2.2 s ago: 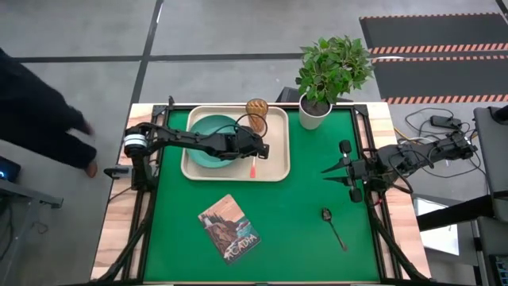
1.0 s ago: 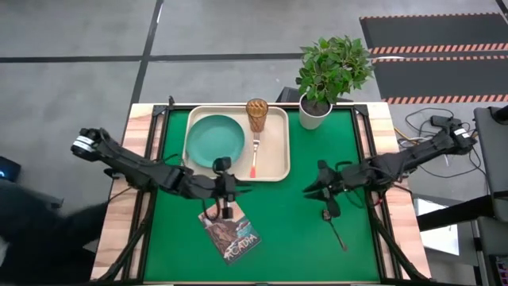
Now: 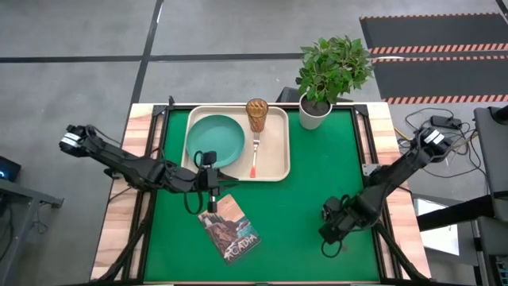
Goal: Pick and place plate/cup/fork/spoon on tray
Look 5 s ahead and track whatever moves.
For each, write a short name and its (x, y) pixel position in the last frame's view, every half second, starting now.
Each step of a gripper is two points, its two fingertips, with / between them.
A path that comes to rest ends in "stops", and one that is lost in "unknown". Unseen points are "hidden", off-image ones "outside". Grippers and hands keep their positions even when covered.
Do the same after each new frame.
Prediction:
dark metal spoon: (334, 228) (334, 228) (336, 228) (309, 207) (283, 186) (267, 169) (268, 158) (270, 152) stops
robot's left gripper: (237, 180)/(237, 182) (237, 180)/(237, 183) (236, 177)/(237, 180) (226, 171)/(227, 174) (223, 168)/(224, 171) stops
robot's right gripper: (333, 233)/(335, 231) (332, 233)/(336, 229) (333, 232)/(333, 232) (302, 224)/(302, 223) (266, 187)/(266, 187) (264, 166)/(264, 166) (266, 155)/(266, 155) (268, 149)/(268, 149) stops

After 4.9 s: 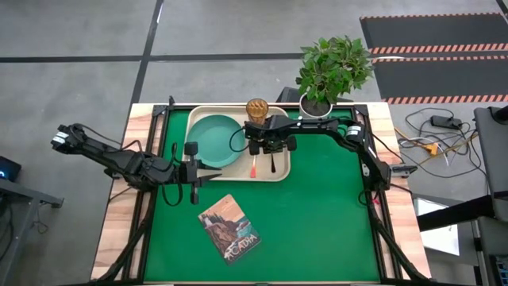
robot's left gripper: (220, 170)/(220, 173) (220, 170)/(220, 173) (218, 179)/(218, 182) (210, 186)/(209, 188) (198, 183)/(197, 186) (190, 180)/(190, 182) (194, 181)/(193, 184) (196, 183)/(195, 186) stops
robot's right gripper: (269, 150)/(270, 150) (264, 158)/(267, 157) (256, 196)/(256, 196) (272, 191)/(272, 191) (293, 185)/(293, 185) (308, 175)/(308, 175) (315, 168)/(315, 168) (322, 164)/(322, 164) (324, 176)/(324, 176) stops

